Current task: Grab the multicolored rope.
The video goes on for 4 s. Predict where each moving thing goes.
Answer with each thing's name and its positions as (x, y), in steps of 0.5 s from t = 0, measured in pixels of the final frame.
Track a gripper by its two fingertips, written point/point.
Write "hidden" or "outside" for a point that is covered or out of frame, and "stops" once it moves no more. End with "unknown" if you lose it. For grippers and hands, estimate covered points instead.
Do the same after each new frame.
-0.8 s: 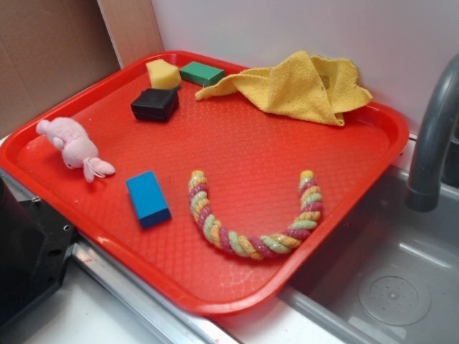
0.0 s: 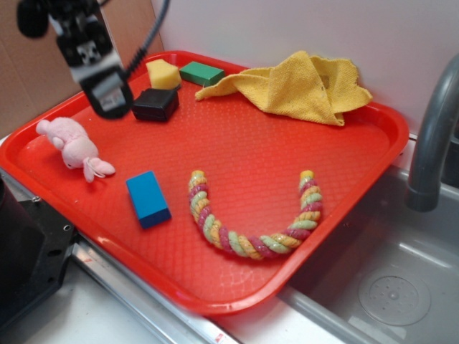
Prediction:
multicolored rope: (254, 245) (254, 245) (254, 245) (255, 243) (260, 235) (250, 228) (145, 156) (114, 84) (68, 37)
blue block: (148, 199) (148, 199) (148, 199) (148, 199) (148, 199) (148, 199) (131, 205) stops
robot's right gripper: (102, 67)/(120, 99) (193, 165)/(180, 216) (212, 168)/(195, 222) (245, 228)/(217, 286) (269, 233)/(246, 281) (261, 236)/(251, 259) (165, 161)/(165, 181) (139, 74)/(154, 84) (88, 21)/(106, 25)

